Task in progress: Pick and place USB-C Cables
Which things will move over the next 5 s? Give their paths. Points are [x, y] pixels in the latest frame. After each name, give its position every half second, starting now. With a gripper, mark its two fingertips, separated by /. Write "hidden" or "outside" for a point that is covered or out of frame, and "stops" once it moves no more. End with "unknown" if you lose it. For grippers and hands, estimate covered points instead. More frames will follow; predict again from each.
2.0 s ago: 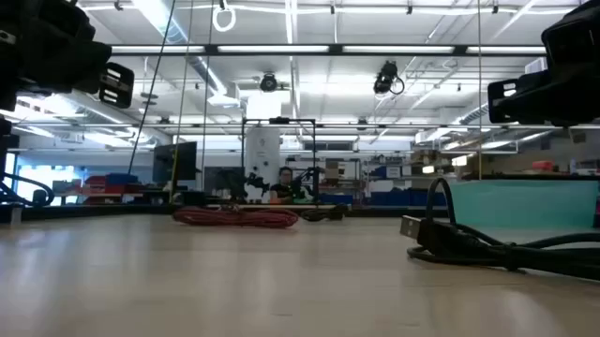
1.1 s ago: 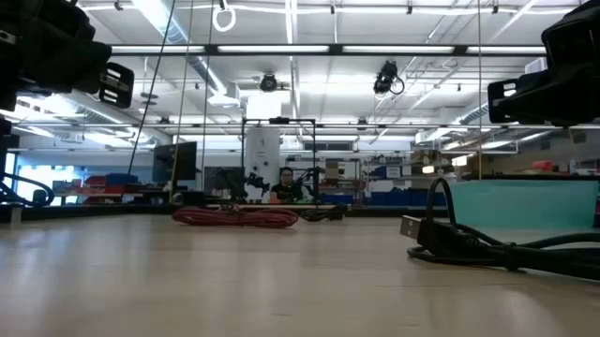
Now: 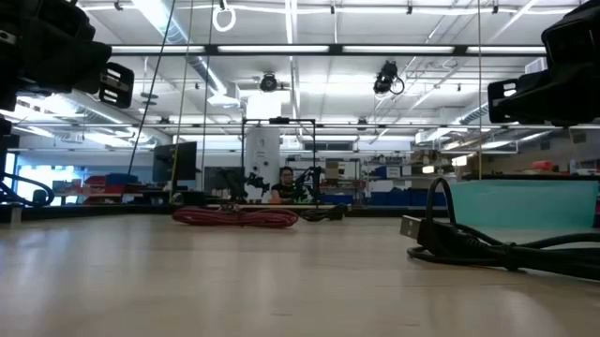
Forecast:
robot's left gripper: [110, 53]/[106, 51] [110, 53]/[106, 51] [110, 53]/[106, 51] [110, 53]/[106, 51] [110, 53]/[106, 51] [108, 1]/outside outside outside outside [137, 22]/[134, 19] [140, 25]/[138, 23]
robot's right gripper: [505, 110]/[497, 110] [505, 110]/[497, 110] [505, 110]/[497, 110] [504, 110]/[496, 111] [501, 102]/[494, 103] [495, 21]/[488, 26] outside outside/[409, 15] [331, 101]/[330, 104] [319, 178]/[314, 175] [331, 187]/[325, 182]

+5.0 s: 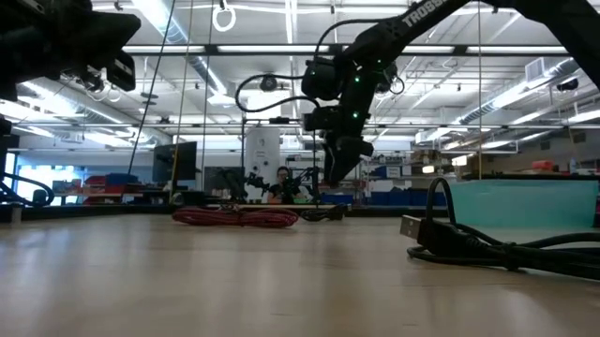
small black coiled cable: [323, 213] [323, 213] [323, 213] [346, 179] [369, 145] [417, 143] [482, 162] [524, 185] [531, 211] [532, 216] [532, 216]
robot's left gripper: [140, 25]/[138, 23] [142, 37]/[139, 34] [142, 43]/[139, 40] [143, 43]/[140, 40] [141, 25]/[138, 21] outside outside outside outside [157, 47]/[156, 45] [161, 93]/[160, 91]
robot's right gripper: [331, 187]/[325, 182] [334, 202]/[330, 195] [336, 209]/[334, 201] [339, 206]/[338, 206] [356, 149]/[356, 149] [459, 102]/[459, 102] [528, 138]/[528, 138] [534, 159]/[532, 158] [516, 152]/[507, 147] [387, 79]/[383, 86] [304, 140]/[304, 143]

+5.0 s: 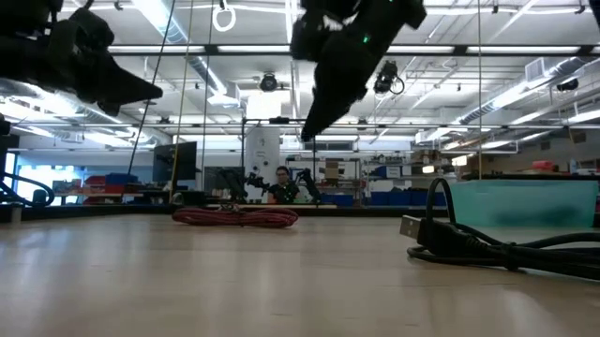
red coiled cable: [235, 217] [234, 218] [233, 218] [272, 201] [347, 170] [422, 138] [478, 144] [523, 176] [528, 204] [527, 210] [527, 210]
robot's right gripper: [304, 140]/[304, 143] [278, 209]/[280, 207] [271, 215]/[274, 212] [278, 228]/[280, 224] [348, 166]/[347, 165] [464, 103]/[463, 102] [539, 141]/[537, 140] [569, 164]/[562, 163] [544, 172]/[537, 169] [535, 160]/[526, 155] [401, 90]/[401, 107]

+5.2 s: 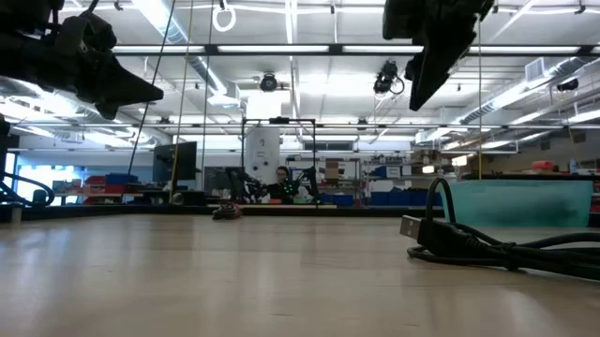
black USB cable with silver plug: [502, 245] [502, 245] [502, 245] [502, 245] [503, 244] [498, 224] [494, 172] [484, 140] [496, 164] [507, 188] [514, 202]
robot's left gripper: [162, 97]/[161, 96] [166, 85]/[166, 84] [168, 61]/[168, 60] [167, 71]/[167, 69] [166, 78]/[166, 76] [167, 82]/[166, 80] [163, 88]/[162, 86] [162, 89]/[162, 87] [164, 85]/[163, 83] [164, 85]/[164, 83] [161, 106]/[161, 104]
robot's right gripper: [422, 93]/[413, 110] [485, 122]/[466, 143] [550, 141]/[504, 179] [573, 238]/[533, 258] [505, 250]/[492, 260] [496, 260]/[491, 256] [498, 169]/[495, 167] [488, 138]/[487, 136] [519, 155]/[518, 154] [516, 175]/[509, 165] [450, 140]/[453, 130]

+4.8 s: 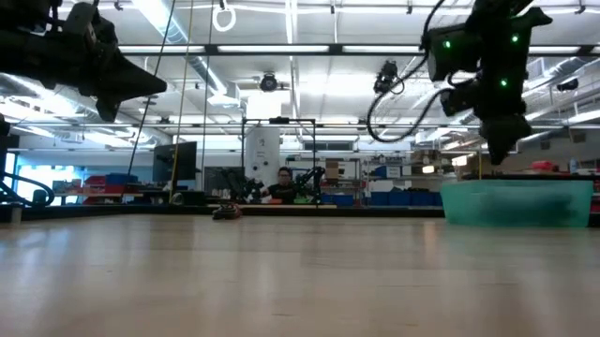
robot's left gripper: [165, 89]/[165, 87] [158, 120]/[158, 118] [162, 93]/[162, 91] [145, 108]/[144, 105] [160, 76]/[160, 75] [167, 92]/[170, 90] [179, 149]/[179, 143] [137, 105]/[109, 75] [114, 93]/[85, 59] outside outside
robot's right gripper: [495, 165]/[492, 151] [366, 80]/[376, 84] [303, 62]/[310, 75] [267, 28]/[276, 41] [273, 39]/[283, 49] [280, 52]/[290, 64] [279, 80]/[290, 94] [279, 91]/[291, 110] [281, 92]/[295, 110] [286, 105]/[299, 122] [292, 112]/[303, 130]

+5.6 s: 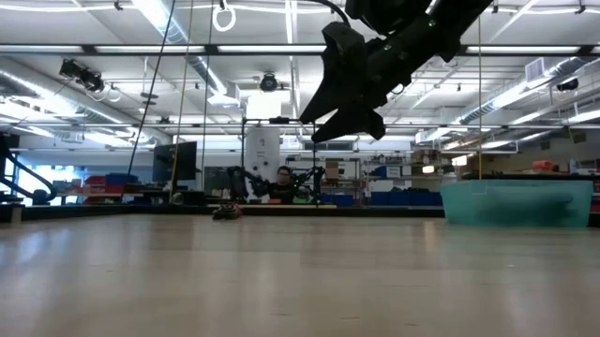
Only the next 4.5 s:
black cable with red strap: hidden hidden hidden hidden hidden [85, 206] [197, 169] [234, 162] [241, 160] [247, 149]
robot's left gripper: outside outside outside outside outside outside [150, 189]/[150, 189] [203, 176]/[203, 176] [200, 176]/[200, 176] [215, 158]/[215, 157]
robot's right gripper: [301, 122]/[312, 140] [301, 120]/[312, 139] [301, 120]/[312, 139] [301, 120]/[312, 139] [301, 120]/[312, 139] [301, 120]/[310, 137] [281, 77]/[283, 94] [289, 115]/[294, 123] [289, 119]/[295, 129] [292, 126]/[298, 133]

